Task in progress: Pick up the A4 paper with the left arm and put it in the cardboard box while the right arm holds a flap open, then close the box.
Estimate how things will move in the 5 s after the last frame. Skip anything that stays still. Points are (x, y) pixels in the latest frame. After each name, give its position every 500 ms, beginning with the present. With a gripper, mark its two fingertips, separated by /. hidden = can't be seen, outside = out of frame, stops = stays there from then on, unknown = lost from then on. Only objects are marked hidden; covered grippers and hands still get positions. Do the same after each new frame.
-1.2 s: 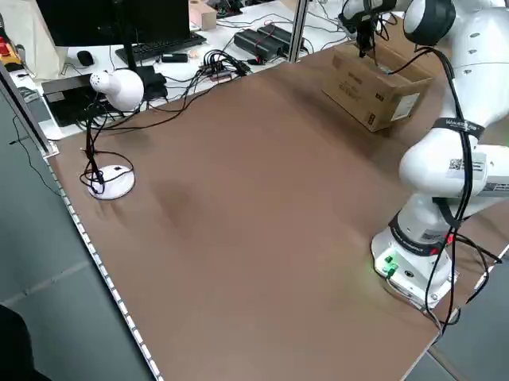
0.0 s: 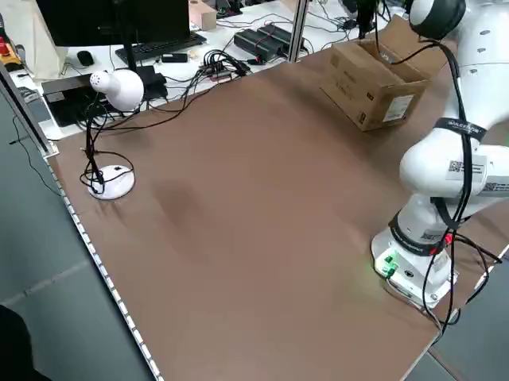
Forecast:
left gripper: (360, 39)/(364, 37) (324, 35)/(335, 33) (288, 31)/(306, 28) outside outside outside outside (280, 17)/(305, 11) stops
right gripper: outside outside (413, 58)/(416, 59) (410, 62)/(413, 62) (406, 67)/(409, 67) (403, 70)/(406, 70) (403, 70)/(406, 70) (403, 70)/(406, 70) (403, 62)/(410, 63) (404, 48)/(417, 51) (406, 33)/(423, 37)

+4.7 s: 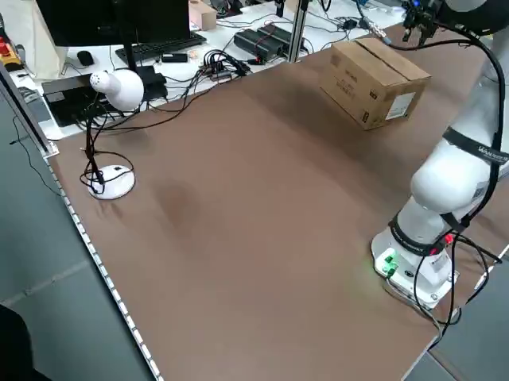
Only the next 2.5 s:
right gripper: (404, 42)/(420, 46) (407, 27)/(425, 31) (409, 14)/(429, 18) stops

